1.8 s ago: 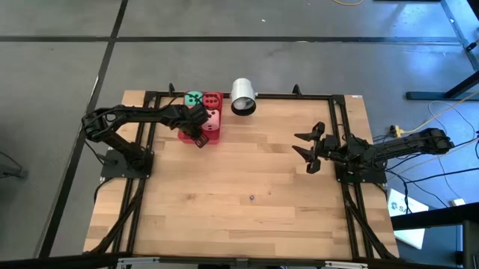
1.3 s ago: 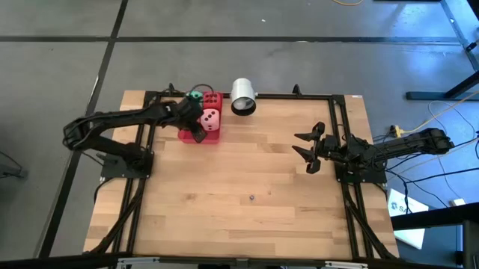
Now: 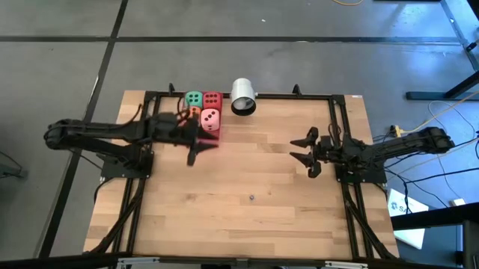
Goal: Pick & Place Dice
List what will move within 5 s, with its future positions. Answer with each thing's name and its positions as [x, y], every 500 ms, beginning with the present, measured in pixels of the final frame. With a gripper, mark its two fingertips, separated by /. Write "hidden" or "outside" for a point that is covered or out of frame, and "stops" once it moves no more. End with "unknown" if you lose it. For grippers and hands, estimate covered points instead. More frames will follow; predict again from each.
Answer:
small blue die: [251, 197] [251, 197] [251, 197] [251, 197] [251, 197] [251, 197] [251, 198] [252, 192] [253, 179] [253, 165] [248, 155]
robot's left gripper: [218, 138]/[218, 144] [213, 167]/[211, 173] [218, 174]/[217, 180] [221, 185]/[220, 191] [220, 188]/[219, 194] [220, 187]/[219, 194] [220, 188]/[219, 193] [220, 188]/[219, 193] [222, 175]/[222, 180] [229, 157]/[230, 162] [238, 150]/[237, 155]
robot's right gripper: [290, 153]/[290, 142] [286, 165]/[284, 155] [267, 180]/[267, 170] [253, 202]/[253, 191] [250, 204]/[251, 194] [251, 203]/[252, 195] [251, 199]/[251, 195] [250, 198]/[251, 196] [252, 188]/[252, 185] [253, 165]/[254, 162] [249, 157]/[249, 154]

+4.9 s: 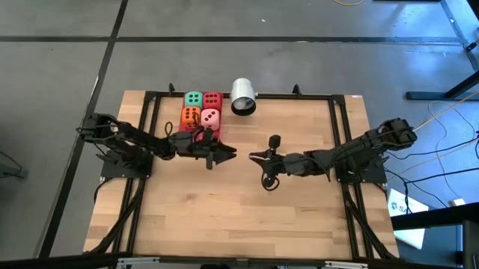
small blue die: [250, 155] [242, 152] [239, 151] [239, 151] [239, 151] [239, 151] [240, 151] [238, 149] [227, 142] [208, 136] [197, 136]
robot's left gripper: [236, 150]/[236, 155] [240, 148]/[240, 152] [241, 148]/[241, 152] [241, 147]/[241, 152] [241, 148]/[241, 150] [241, 149]/[241, 150] [241, 149]/[241, 150] [241, 150]/[241, 150] [227, 138]/[227, 138] [209, 134]/[209, 135] [197, 135]/[197, 136]
robot's right gripper: [250, 157]/[251, 155] [243, 153]/[243, 151] [240, 151]/[240, 149] [239, 152]/[239, 149] [239, 152]/[239, 149] [239, 153]/[239, 149] [238, 156]/[238, 150] [240, 157]/[241, 144] [251, 154]/[253, 142] [280, 149]/[282, 136] [295, 150]/[296, 138]

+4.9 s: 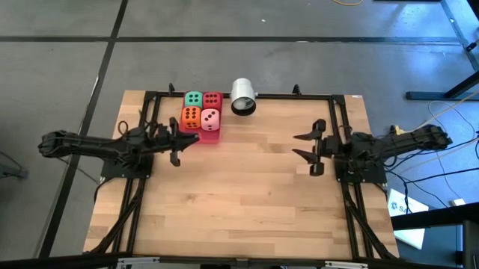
robot's left gripper: [199, 135]/[199, 136] [195, 131]/[195, 131] [195, 128]/[195, 128] [196, 125]/[196, 125] [197, 126]/[197, 127] [198, 130]/[198, 130] [196, 132]/[197, 133] [196, 130]/[198, 132] [196, 129]/[199, 133] [202, 122]/[203, 125] [201, 136]/[201, 136]
robot's right gripper: [293, 150]/[294, 137] [297, 153]/[297, 141] [297, 153]/[297, 142] [297, 153]/[297, 142] [296, 154]/[296, 143] [296, 154]/[296, 143] [296, 154]/[296, 143] [295, 155]/[295, 144] [295, 155]/[295, 144] [298, 150]/[298, 143] [307, 141]/[307, 141]

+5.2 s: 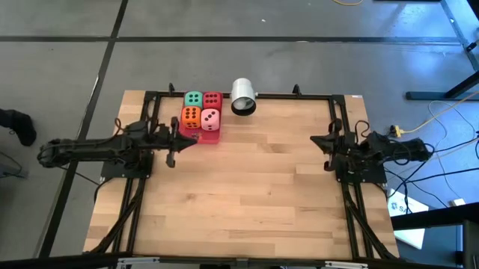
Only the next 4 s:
robot's left gripper: [198, 140]/[198, 140] [191, 146]/[191, 146] [189, 152]/[189, 152] [191, 155]/[191, 155] [192, 151]/[192, 151] stops
robot's right gripper: [311, 138]/[311, 138] [307, 143]/[307, 143] [302, 150]/[302, 150] [302, 157]/[302, 157] stops

